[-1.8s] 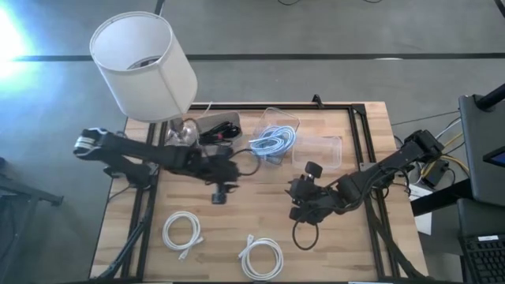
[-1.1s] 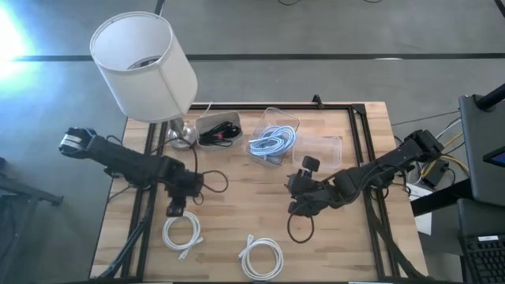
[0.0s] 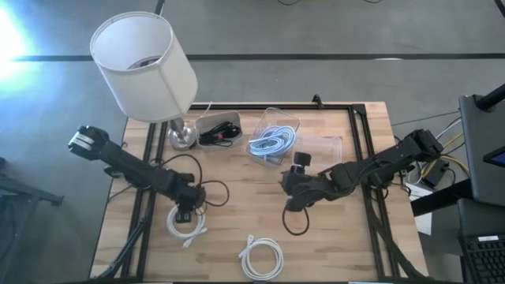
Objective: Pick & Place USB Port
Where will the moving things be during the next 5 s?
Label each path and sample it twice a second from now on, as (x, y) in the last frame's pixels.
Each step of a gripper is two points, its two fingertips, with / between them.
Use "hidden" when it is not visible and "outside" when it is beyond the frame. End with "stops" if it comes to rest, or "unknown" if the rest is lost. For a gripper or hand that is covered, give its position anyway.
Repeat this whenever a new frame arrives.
coiled white cable: (186, 223) (217, 202) (237, 181) (246, 175) (254, 171) (258, 171) (259, 171) (262, 170) (272, 164) (306, 150) (317, 153)
robot's left gripper: (193, 201)/(192, 208) (213, 186)/(214, 188) (230, 160)/(231, 162) (241, 155)/(242, 157) (248, 158)/(248, 160) (251, 161)/(252, 162) (252, 159)/(252, 161) (252, 161)/(254, 166) stops
robot's right gripper: (280, 181)/(281, 174) (266, 179)/(268, 172) (259, 184)/(260, 175) (256, 179)/(259, 169) (260, 169)/(265, 159) (261, 168)/(265, 160) (264, 164)/(264, 163) (266, 165)/(266, 163) (277, 158)/(278, 157) (311, 147)/(312, 146) (318, 151)/(318, 150)

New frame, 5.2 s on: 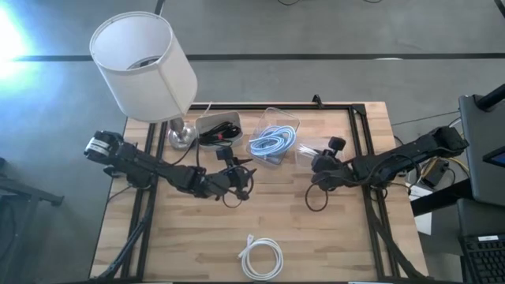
robot's left gripper: (252, 158)/(256, 168) (252, 158)/(256, 168) (256, 165)/(259, 175) (261, 199)/(259, 209) (259, 203)/(258, 213) (266, 219)/(265, 228) (262, 217)/(262, 226) (260, 233)/(259, 242) (261, 236)/(261, 245) (266, 244)/(266, 252) (260, 235)/(261, 246)
robot's right gripper: (313, 152)/(314, 151) (313, 151)/(315, 147) (303, 151)/(307, 145) (294, 159)/(297, 153) (286, 156)/(289, 148) (285, 152)/(287, 144) (283, 151)/(286, 143) (284, 162)/(286, 154) (286, 183)/(287, 175) (290, 195)/(290, 186) (290, 195)/(290, 186)

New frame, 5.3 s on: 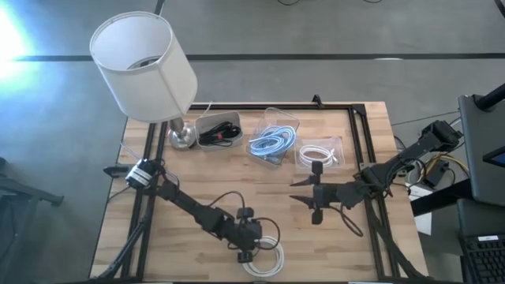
coiled white cable: (263, 256) (269, 232) (274, 211) (277, 201) (276, 201) (275, 200) (274, 198) (273, 196) (284, 177) (295, 159) (311, 146)
robot's left gripper: (261, 236)/(261, 245) (263, 225)/(263, 226) (271, 198)/(271, 199) (271, 190)/(271, 191) (271, 194)/(272, 195) (273, 198)/(274, 199) (274, 197)/(275, 200) (273, 195)/(276, 201) (271, 193)/(275, 200) stops
robot's right gripper: (290, 195)/(290, 186) (289, 195)/(290, 186) (286, 199)/(287, 190) (278, 198)/(280, 189) (278, 194)/(280, 185) (278, 193)/(279, 185) (278, 187)/(278, 187) (279, 184)/(279, 183) (284, 171)/(284, 170) (302, 152)/(302, 152) (320, 140)/(320, 140)

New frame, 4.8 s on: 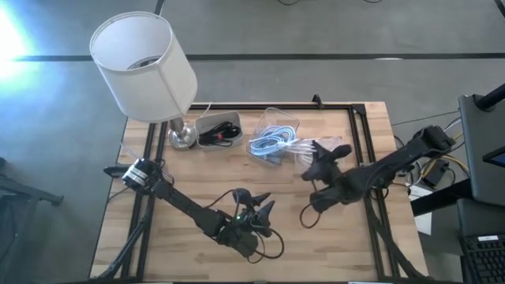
coiled white cable: (301, 148) (314, 147) stops
robot's left gripper: (269, 193)/(273, 201) (268, 193)/(273, 201) (269, 193)/(273, 201) (269, 194)/(273, 201) (269, 193)/(273, 201) (269, 193)/(273, 201) (265, 201)/(265, 202) (236, 208)/(236, 209) (221, 199)/(221, 199) (219, 173)/(219, 173) (206, 170)/(206, 170)
robot's right gripper: (311, 143)/(312, 142) (327, 139)/(327, 139) (328, 139)/(328, 139) (323, 143)/(326, 141) (316, 146)/(323, 141) (307, 152)/(313, 144) (302, 164)/(304, 161) (305, 179)/(305, 179) (308, 200)/(308, 200) (309, 199)/(309, 199) (323, 194)/(323, 194)

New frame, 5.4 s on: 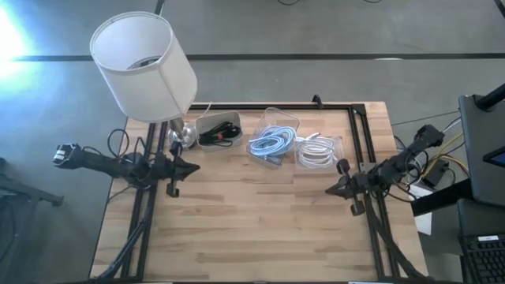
robot's left gripper: (203, 169)/(203, 169) (197, 164)/(197, 164) (194, 158)/(194, 158) (194, 158)/(194, 158) (198, 163)/(198, 163) stops
robot's right gripper: (325, 192)/(325, 192) (330, 198)/(330, 198) (331, 200)/(331, 200) (321, 179)/(321, 179) (317, 171)/(317, 171) stops

